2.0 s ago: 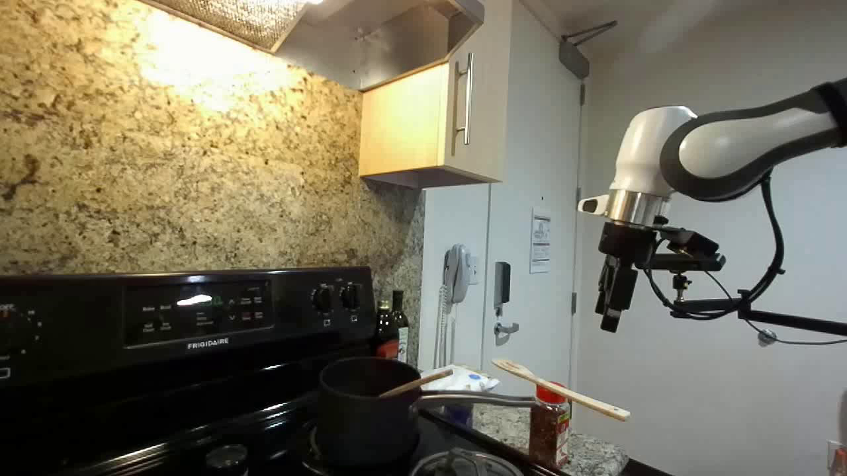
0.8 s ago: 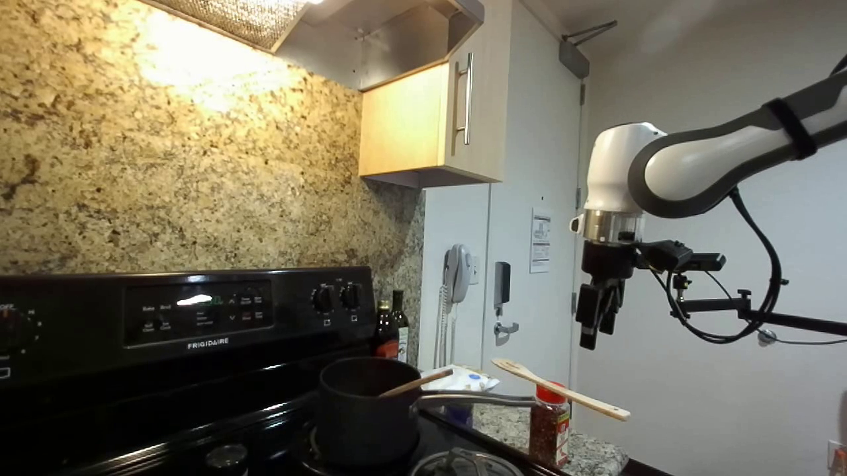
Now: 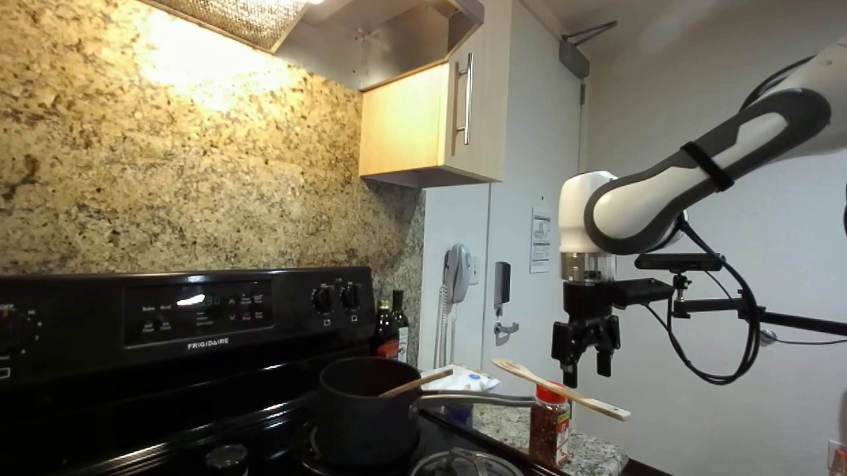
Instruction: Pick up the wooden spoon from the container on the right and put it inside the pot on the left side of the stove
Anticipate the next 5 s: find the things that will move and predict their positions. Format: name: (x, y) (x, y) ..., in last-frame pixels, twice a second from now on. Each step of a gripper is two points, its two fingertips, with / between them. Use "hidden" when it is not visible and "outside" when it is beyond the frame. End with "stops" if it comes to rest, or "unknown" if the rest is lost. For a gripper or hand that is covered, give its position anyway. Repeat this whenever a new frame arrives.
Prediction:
gripper: (604, 375)/(572, 386) (602, 392)/(568, 400) (592, 399)/(573, 403) (581, 400)/(579, 400) (583, 396)/(571, 399) (582, 383)/(554, 389) (584, 380)/(544, 382) (581, 379)/(538, 379) (601, 390)/(550, 391) (587, 391)/(536, 390) (582, 403)/(535, 400)

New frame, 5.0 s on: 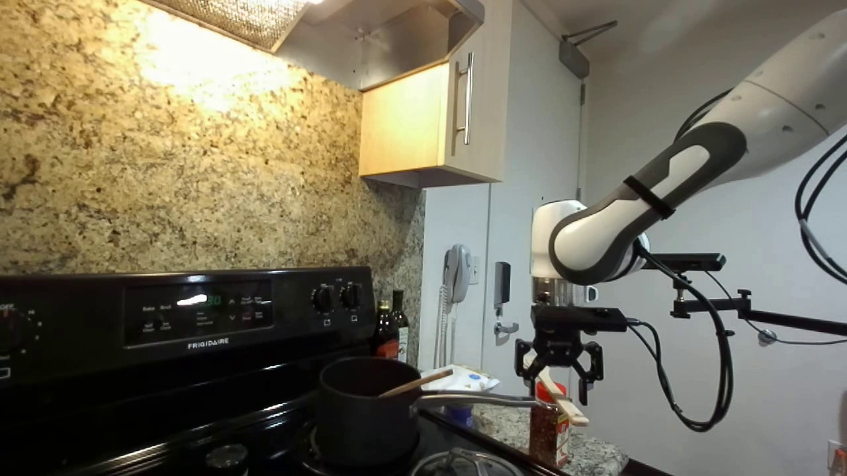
slotted wooden spoon: (553, 390) (553, 390) (554, 384) (568, 346) (568, 306) (573, 277) (572, 275) (552, 278) (490, 298) (448, 334) (410, 373)
gripper: (582, 403)/(535, 400) (570, 409)/(547, 407) (566, 409)/(551, 408) (581, 362)/(568, 363) (595, 322)/(582, 325) (606, 292)/(598, 299) (608, 290)/(601, 297) (591, 293)/(589, 299) (547, 308)/(552, 315) (488, 362)/(497, 372) (482, 372)/(493, 382)

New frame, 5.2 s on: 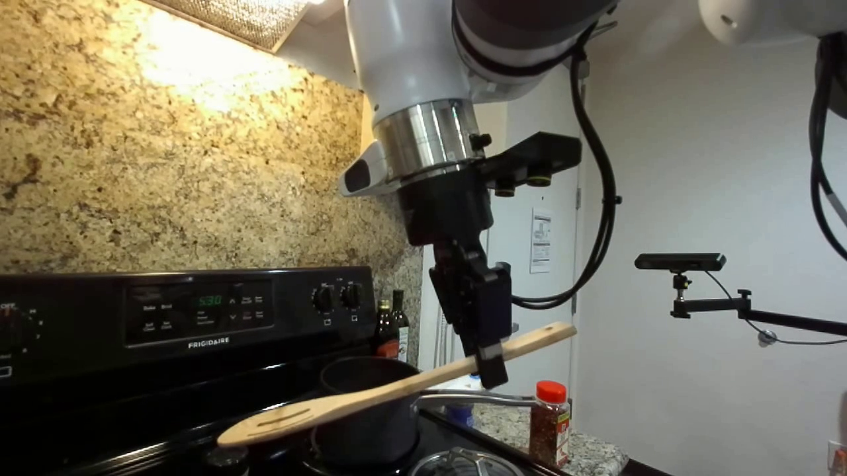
slotted wooden spoon: (394, 389) (362, 388) (299, 415) (278, 438) (273, 451) (275, 458) (273, 463) (283, 471) stops
gripper: (482, 372)/(493, 382) (455, 357)/(466, 367) (380, 371)/(391, 380) (307, 422)/(318, 434) (281, 455)/(290, 470) (265, 475)/outside outside outside (208, 419)/(253, 459) (197, 369)/(249, 398) (151, 355)/(197, 395)

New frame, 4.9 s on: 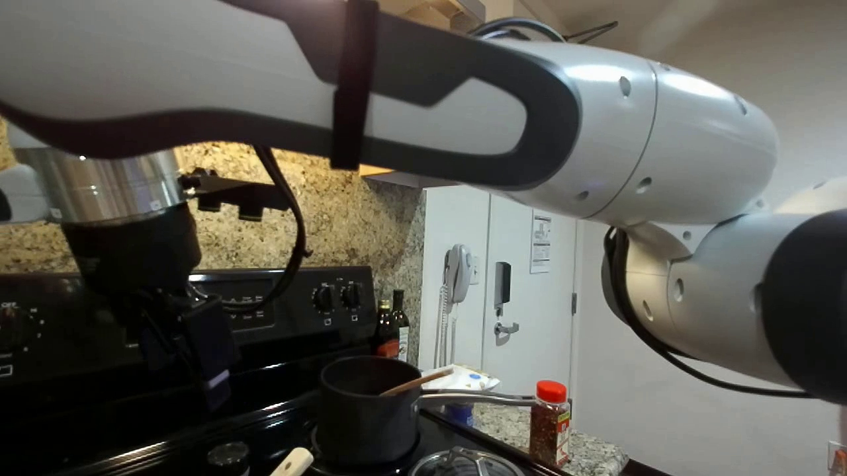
gripper: (167, 364)/(215, 400) (170, 326)/(209, 365) (174, 313)/(209, 351) (211, 295)/(225, 334) (205, 291)/(206, 334) (246, 302)/(224, 341) (256, 312)/(229, 348) (250, 317)/(224, 352) (274, 345)/(253, 367) (277, 346)/(255, 358) (273, 347)/(251, 360)

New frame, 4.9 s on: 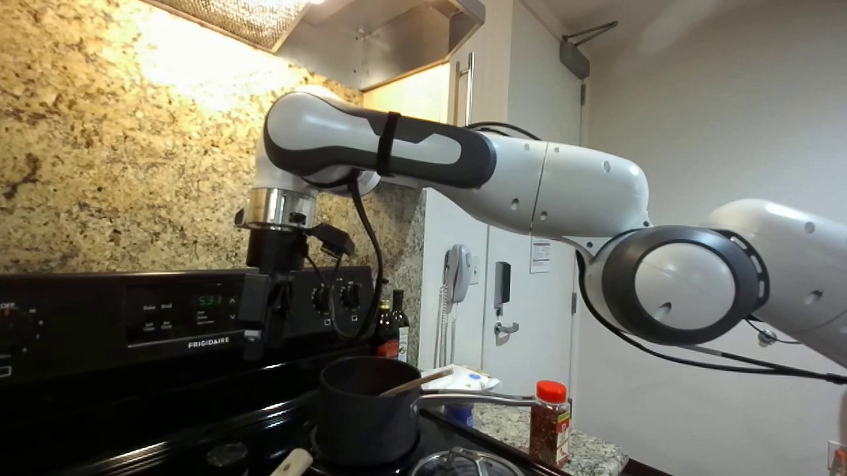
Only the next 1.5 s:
gripper: (276, 348)/(254, 361) (256, 336)/(234, 352) (266, 336)/(238, 352) (279, 313)/(246, 325)

